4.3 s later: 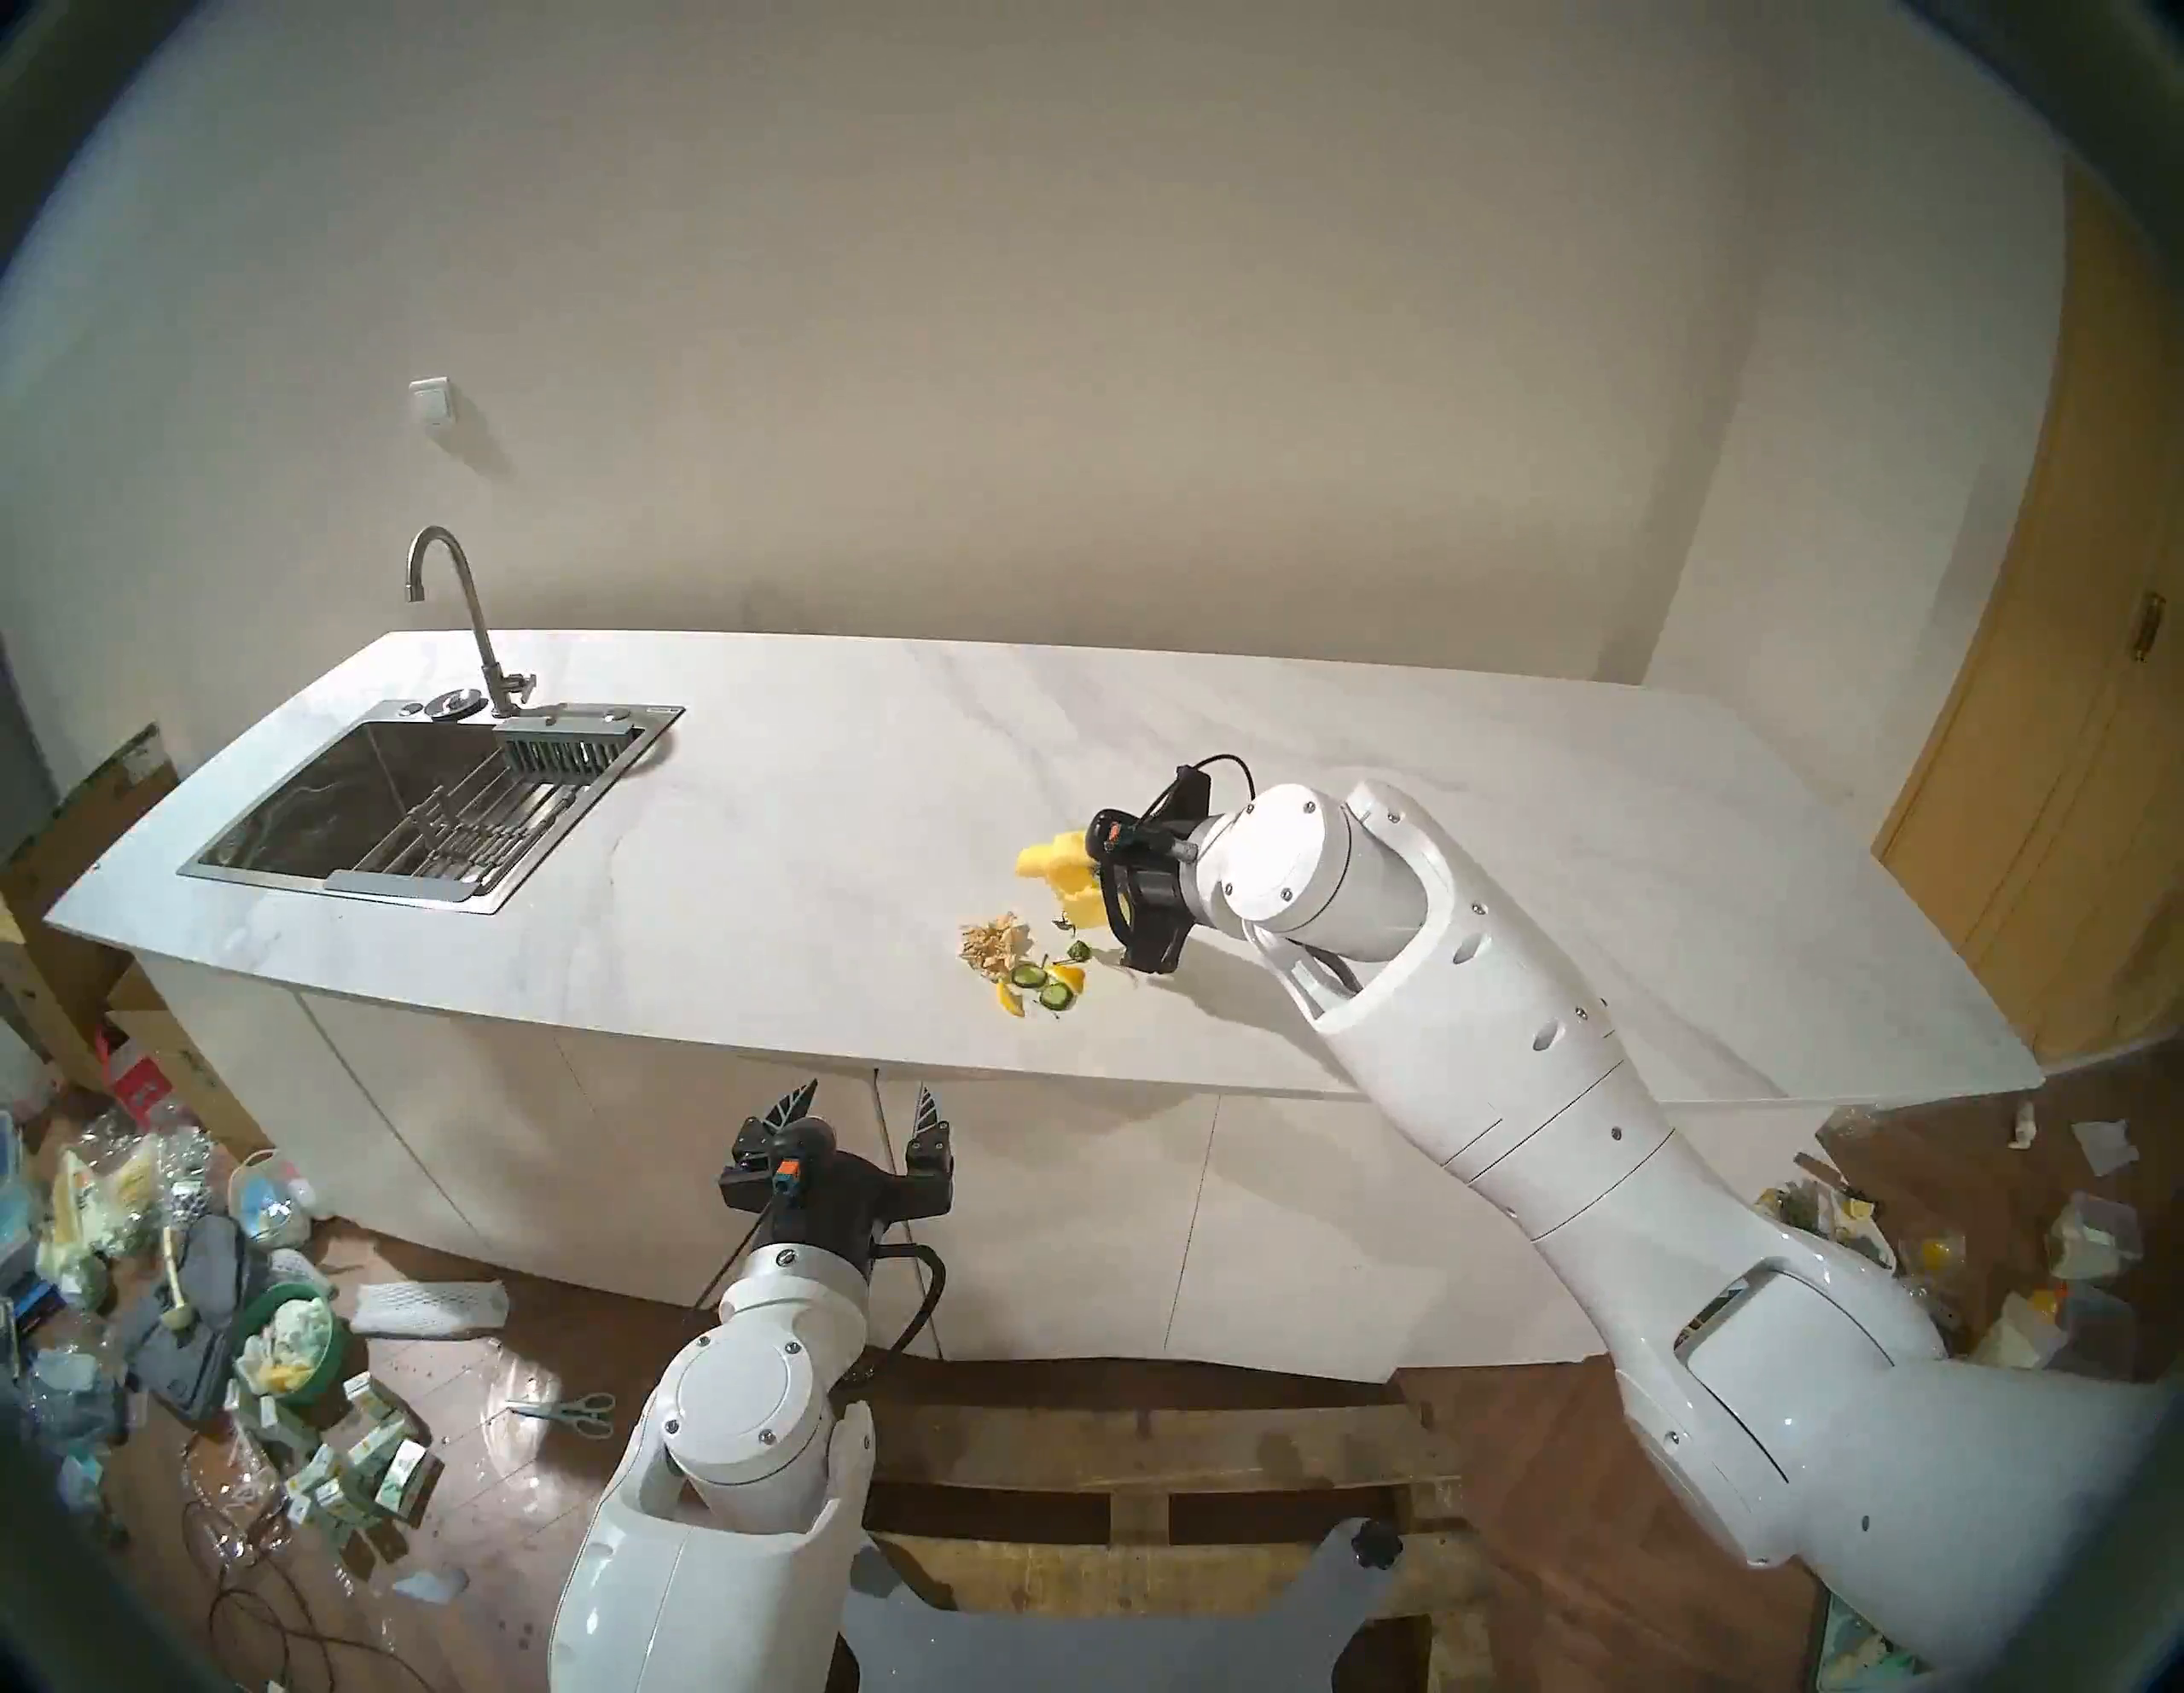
yellow cloth: (1071, 877) (1078, 875) (1085, 874) (1119, 792) (1194, 768) (1294, 785) (1324, 841) (1315, 900) (1321, 911) stops
robot's right gripper: (1100, 865)/(1099, 868) (1102, 875)/(1101, 878) (1113, 856)/(1112, 860) (1152, 781)/(1150, 784) (1220, 763)/(1218, 766) (1307, 761)/(1305, 764) (1383, 808)/(1381, 811) (1332, 890)/(1331, 893) (1335, 849)/(1306, 927) (1367, 812)/(1341, 895) (1408, 787)/(1372, 872)

